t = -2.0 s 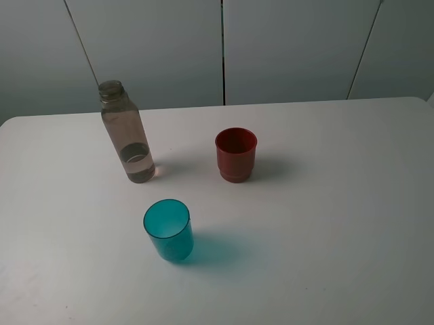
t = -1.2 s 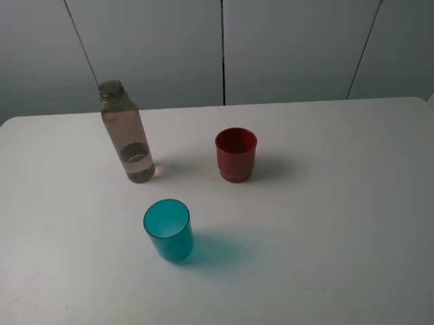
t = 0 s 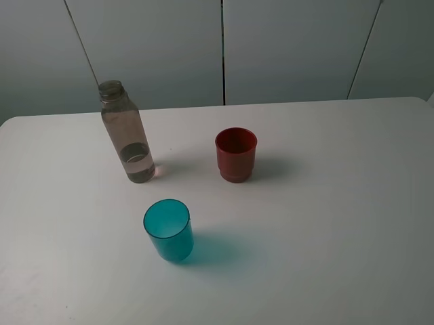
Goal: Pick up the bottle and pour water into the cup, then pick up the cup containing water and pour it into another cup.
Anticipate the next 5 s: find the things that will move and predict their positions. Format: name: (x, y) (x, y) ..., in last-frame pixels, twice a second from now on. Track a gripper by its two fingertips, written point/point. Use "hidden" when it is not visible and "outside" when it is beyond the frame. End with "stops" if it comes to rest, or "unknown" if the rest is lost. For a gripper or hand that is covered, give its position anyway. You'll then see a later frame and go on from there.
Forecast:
smoky transparent bottle: (127, 133) (127, 133) (127, 133) (127, 133) (127, 133) (128, 131) (131, 128) (132, 126) (137, 122) (143, 121) (143, 120)
black robot gripper: outside outside (95, 107)/(47, 98) (113, 123)/(68, 114) (134, 140)/(94, 131) (146, 137)/(108, 130) (154, 135)/(115, 127) (161, 132)/(123, 125) (168, 127)/(132, 121) (168, 129)/(135, 123) (167, 129)/(137, 122)

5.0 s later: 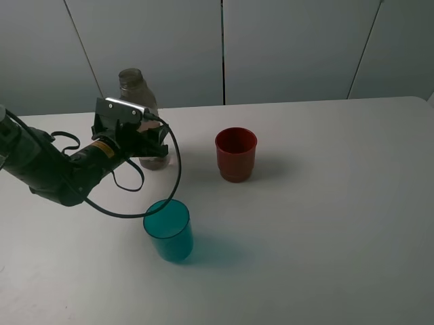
smoky transparent bottle: (143, 120) (158, 105) (132, 135) (109, 152) (97, 166) (96, 175) (100, 175) (105, 169) (112, 161) (115, 157) (114, 156)
black robot gripper: (167, 129)/(137, 122) (184, 123)/(153, 108) (152, 162)/(137, 130) (122, 181)/(110, 140) (104, 193)/(101, 153) (101, 199)/(110, 159) (103, 196)/(116, 157) (108, 189)/(122, 150) (113, 179)/(129, 141) (115, 172)/(131, 135) (115, 171)/(131, 134)

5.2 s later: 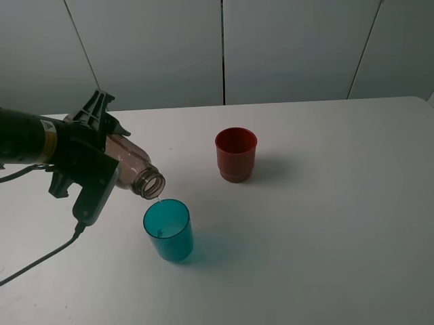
smoky transparent bottle: (114, 156) (114, 156) (114, 154) (115, 155) (118, 153) (118, 146) (117, 145) (121, 148) (129, 142) (118, 101) (99, 74)
black robot gripper: (114, 171)/(131, 134) (113, 170)/(132, 135) (113, 170)/(132, 136) (114, 170)/(134, 137) (117, 167)/(137, 134) (117, 160)/(138, 125) (118, 159)/(139, 124) (122, 162)/(143, 127) (137, 162)/(143, 119) (137, 130)/(122, 89) (128, 98)/(100, 77)

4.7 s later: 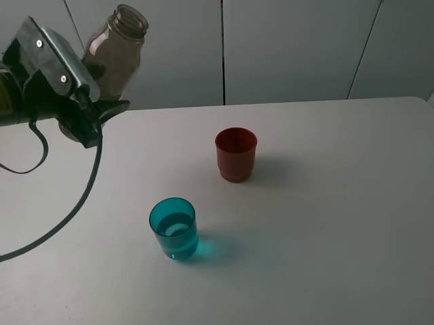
smoky transparent bottle: (105, 71) (101, 83) (122, 112) (132, 105) (132, 108) (132, 110) stops
black robot gripper: (130, 103)/(104, 68) (130, 101)/(102, 87) (146, 123)/(121, 112) (155, 117)/(131, 107) (158, 121)/(133, 110) (160, 125)/(135, 113) (158, 105)/(130, 93) (145, 48)/(114, 31) (135, 12)/(99, 3) (151, 4)/(113, 0) (166, 17)/(129, 12)

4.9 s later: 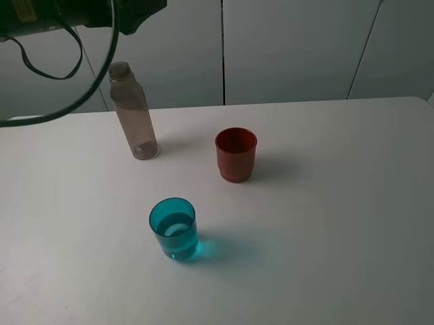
black robot gripper: (167, 2)/(129, 0) (164, 62)/(129, 51) (162, 123)/(128, 102) (144, 138)/(109, 116) (133, 153)/(107, 133) (141, 167)/(119, 143) (142, 179)/(125, 150) (133, 192)/(122, 157) (139, 228)/(138, 185) (143, 237)/(147, 193) (153, 248)/(161, 202)

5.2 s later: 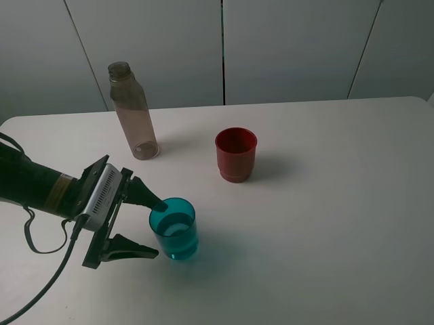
teal transparent cup: (174, 229) (174, 228) (175, 227) (176, 225) (177, 223) (176, 204) (174, 180) (185, 133) (196, 100) (197, 93) (195, 94)
black robot gripper: (159, 253)/(167, 207) (165, 248)/(173, 201) (173, 247)/(178, 202) (182, 248)/(184, 203) (190, 248)/(189, 205) (194, 228)/(189, 188) (195, 202)/(186, 165) (208, 154)/(191, 119) (217, 120)/(198, 88) (216, 112)/(201, 80) (212, 112)/(202, 79)

